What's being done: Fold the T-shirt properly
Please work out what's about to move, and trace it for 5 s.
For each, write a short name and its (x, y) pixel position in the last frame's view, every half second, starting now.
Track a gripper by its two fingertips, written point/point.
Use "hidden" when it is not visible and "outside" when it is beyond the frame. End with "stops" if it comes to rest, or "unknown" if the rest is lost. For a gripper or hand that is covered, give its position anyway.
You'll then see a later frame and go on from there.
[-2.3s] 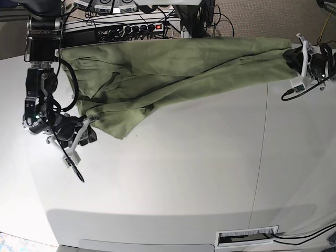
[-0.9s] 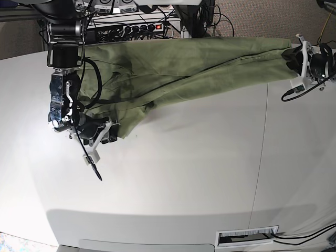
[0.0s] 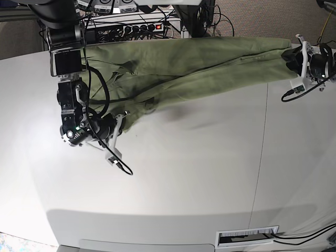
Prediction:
olive green T-shirt: (162, 73) (163, 71) (164, 70) (163, 71) (163, 71) (163, 71) (163, 71) (164, 69) (166, 67) stops
robot's right gripper: (116, 126)/(116, 126) (114, 111)/(114, 111) (106, 83)/(106, 83) (104, 104)/(95, 110) (121, 128)/(112, 135) (119, 122)/(110, 128) (120, 113)/(114, 117) (117, 121)/(116, 121) (117, 91)/(117, 92) (103, 73)/(102, 73) (111, 69)/(102, 77)

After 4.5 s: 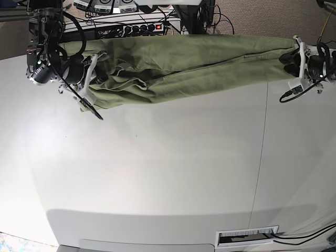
olive green T-shirt: (167, 66) (167, 66) (167, 66) (167, 66) (167, 66) (166, 68) (163, 77) (162, 85) (161, 89) (160, 94) (161, 98)
robot's left gripper: (283, 69)/(279, 61) (280, 68)/(276, 60) (271, 67)/(269, 62) (257, 67)/(257, 67) (260, 68)/(260, 68) (256, 70)/(255, 70) (255, 91)/(255, 91) (250, 74)/(250, 74) (250, 69)/(249, 68) (258, 80)/(258, 79) (254, 104)/(254, 104)
robot's right gripper: (103, 73)/(102, 73) (111, 69)/(102, 77) (113, 68)/(110, 70) (109, 76)/(108, 77) (109, 74)/(108, 75) (106, 81)/(105, 81) (98, 98)/(98, 98) (96, 107)/(96, 107) (97, 107)/(96, 107) (97, 107)/(96, 108) (94, 122)/(93, 122)

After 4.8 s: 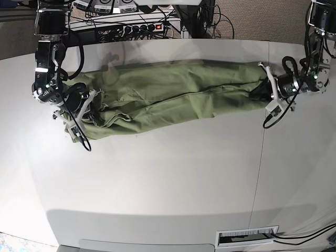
olive green T-shirt: (159, 97) (164, 99) (167, 101) (167, 101) (167, 102) (165, 102) stops
robot's left gripper: (252, 98)/(252, 98) (259, 107)/(259, 107) (279, 102)/(273, 95) (292, 100)/(285, 94) (287, 97)/(281, 93) (280, 95)/(274, 92) (265, 95)/(265, 94) (276, 102)/(276, 101) (283, 96)/(277, 92) (276, 94)/(270, 90) (261, 91)/(256, 88)
robot's right gripper: (96, 111)/(95, 112) (92, 122)/(91, 122) (92, 122)/(91, 122) (92, 122)/(91, 122) (92, 121)/(91, 121) (92, 121)/(91, 121) (92, 121)/(91, 121) (103, 117)/(102, 117) stops

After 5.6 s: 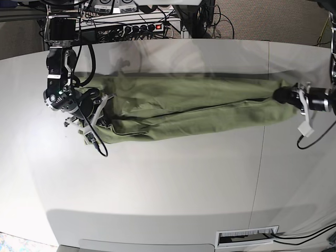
olive green T-shirt: (175, 106) (178, 108) (171, 108) (164, 108) (153, 107) (143, 106) stops
robot's left gripper: (275, 99)/(274, 98) (258, 111)/(257, 109) (222, 116)/(221, 114) (204, 118)/(200, 112) (207, 106)/(205, 104) (212, 112)/(212, 112) (198, 113)/(198, 113) (198, 113)/(198, 113) (197, 110)/(196, 110) (199, 117)/(199, 116) (207, 114)/(206, 114)
robot's right gripper: (107, 117)/(106, 117) (135, 112)/(134, 113) (137, 112)/(136, 113) (137, 113)/(136, 113) (125, 116)/(125, 116) (97, 119)/(96, 119) (108, 103)/(98, 108) (131, 86)/(123, 92) (113, 108)/(102, 113) (71, 105)/(61, 109) (68, 105)/(58, 107)

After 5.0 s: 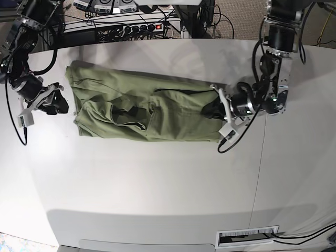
olive green T-shirt: (145, 106) (160, 106) (160, 106) (160, 106) (160, 106) (160, 106) (161, 110) (163, 115) (168, 115) (185, 112) (190, 111)
robot's left gripper: (207, 114)/(206, 114) (222, 113)/(222, 112) (222, 112)/(222, 112) (222, 112)/(222, 112) (222, 112)/(222, 112) (222, 112)/(221, 112) (221, 111)/(221, 111) (215, 106)/(214, 106) (187, 100)/(187, 100) (188, 100)/(188, 100) (207, 103)/(207, 103)
robot's right gripper: (68, 105)/(58, 107) (86, 112)/(79, 112) (96, 111)/(89, 111) (102, 109)/(95, 109) (118, 111)/(111, 110) (120, 106)/(113, 105) (114, 103)/(113, 103) (113, 135)/(112, 135) (147, 143)/(146, 143) (203, 125)/(203, 125) (201, 125)/(200, 126)

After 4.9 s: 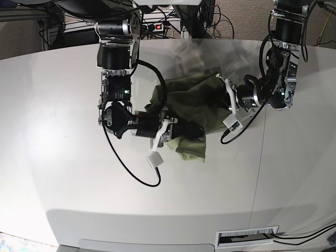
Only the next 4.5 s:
olive green T-shirt: (190, 111) (193, 112) (193, 111) (209, 103) (223, 100) (256, 105) stops
robot's left gripper: (207, 103)/(207, 103) (210, 109)/(207, 105) (233, 114)/(229, 109) (238, 114)/(234, 109) (251, 113)/(247, 107) (292, 124)/(288, 120) (313, 132)/(308, 128) (311, 148)/(310, 148) (296, 116)/(295, 116) (279, 95)/(271, 91)
robot's right gripper: (200, 126)/(199, 126) (206, 121)/(205, 121) (203, 118)/(203, 119) (224, 103)/(223, 104) (240, 97)/(237, 103) (235, 102)/(232, 109) (223, 113)/(218, 120) (216, 127)/(213, 132) (214, 137)/(212, 139) (214, 137)/(213, 139)

